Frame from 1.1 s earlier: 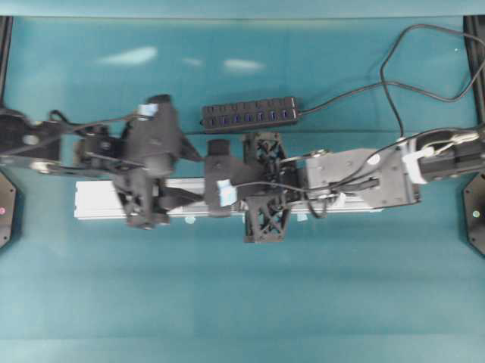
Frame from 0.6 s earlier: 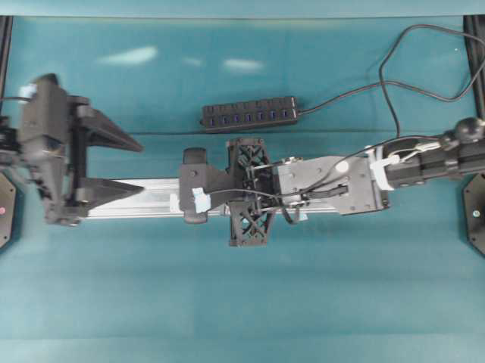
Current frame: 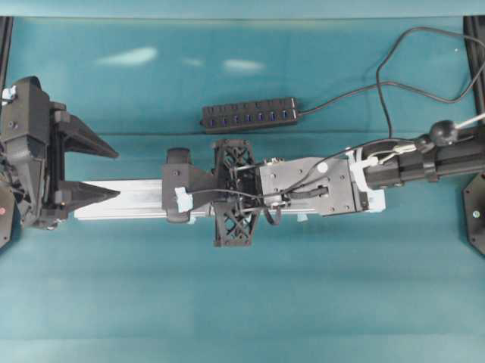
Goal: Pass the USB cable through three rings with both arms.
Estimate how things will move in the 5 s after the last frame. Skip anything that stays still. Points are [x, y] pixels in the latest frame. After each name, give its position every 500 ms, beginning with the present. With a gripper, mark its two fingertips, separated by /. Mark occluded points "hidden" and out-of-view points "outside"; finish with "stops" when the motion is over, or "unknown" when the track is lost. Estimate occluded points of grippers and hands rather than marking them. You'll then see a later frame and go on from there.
black USB cable: [377, 122] [376, 123] [373, 126] [372, 127] [371, 128] [371, 128] [371, 128] [371, 128] [371, 128] [369, 131] [366, 135]
robot's left gripper: [116, 150]/[118, 196] [116, 150]/[119, 197] [117, 151]/[119, 198] [118, 156]/[121, 201] [141, 173]/[144, 214] [152, 177]/[156, 217] [161, 179]/[165, 219] [168, 192]/[169, 208] [168, 197]/[169, 205] [163, 198]/[164, 207] [160, 199]/[161, 208]
robot's right gripper: [206, 200]/[206, 198] [202, 201]/[202, 199] [185, 199]/[185, 197] [184, 198]/[184, 197] [182, 199]/[182, 197] [180, 199]/[180, 197] [180, 199]/[180, 197] [180, 199]/[180, 197] [180, 199]/[181, 197] [182, 227]/[186, 182] [184, 225]/[187, 176]

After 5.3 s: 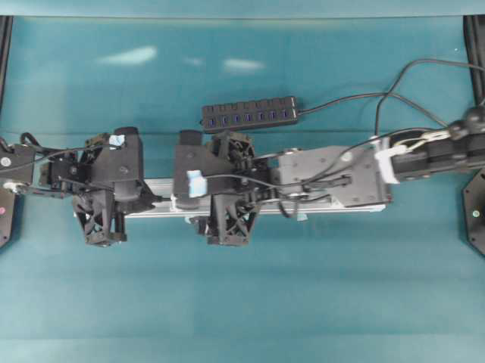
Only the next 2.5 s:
robot's right gripper: [190, 223]/[193, 172] [192, 220]/[194, 166] [247, 216]/[247, 161] [300, 214]/[298, 164] [298, 216]/[297, 166] [293, 217]/[292, 168]

